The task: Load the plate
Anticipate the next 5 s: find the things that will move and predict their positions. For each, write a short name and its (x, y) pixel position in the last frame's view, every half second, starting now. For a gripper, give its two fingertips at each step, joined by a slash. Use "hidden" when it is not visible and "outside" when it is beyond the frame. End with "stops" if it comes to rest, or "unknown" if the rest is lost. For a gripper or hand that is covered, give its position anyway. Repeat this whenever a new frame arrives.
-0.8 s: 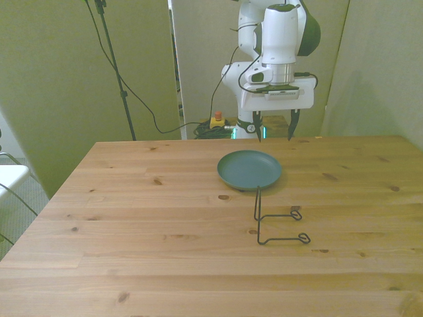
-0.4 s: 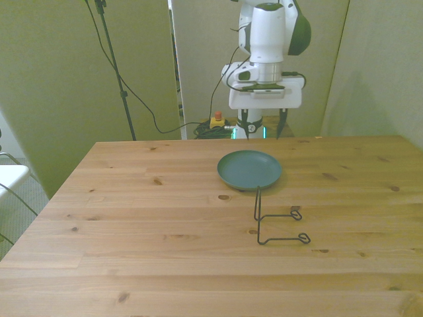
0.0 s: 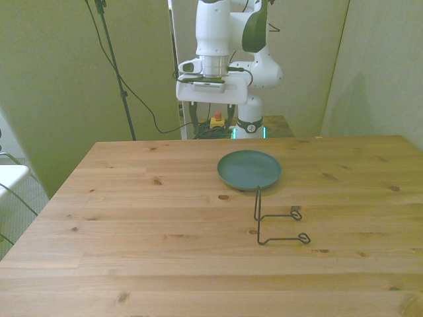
green plate: (249, 170) (249, 170) (249, 170) (249, 170) (249, 170) (249, 170) (250, 170) (252, 170) (257, 165) (272, 147) (297, 118)
robot gripper: (197, 136)/(225, 137) (186, 153)/(214, 152) (198, 162)/(225, 157) (208, 171)/(234, 165) (213, 176)/(240, 171) (216, 176)/(236, 172) (219, 176)/(228, 173) (222, 173)/(226, 172) (227, 163)/(230, 163) (240, 142)/(243, 140) (267, 102)/(270, 100)

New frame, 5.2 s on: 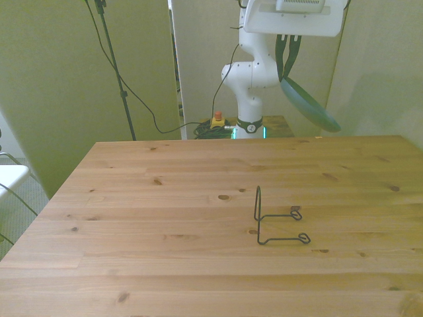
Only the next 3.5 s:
green plate: (309, 106) (287, 130) (281, 156) (281, 175) (272, 193) (273, 200) stops
robot gripper: (280, 82)/(283, 81) (264, 97)/(267, 95) (263, 118)/(267, 117) (267, 136)/(271, 136) (260, 153)/(264, 154) (262, 162)/(266, 163) (263, 160)/(271, 165) (262, 154)/(274, 164)

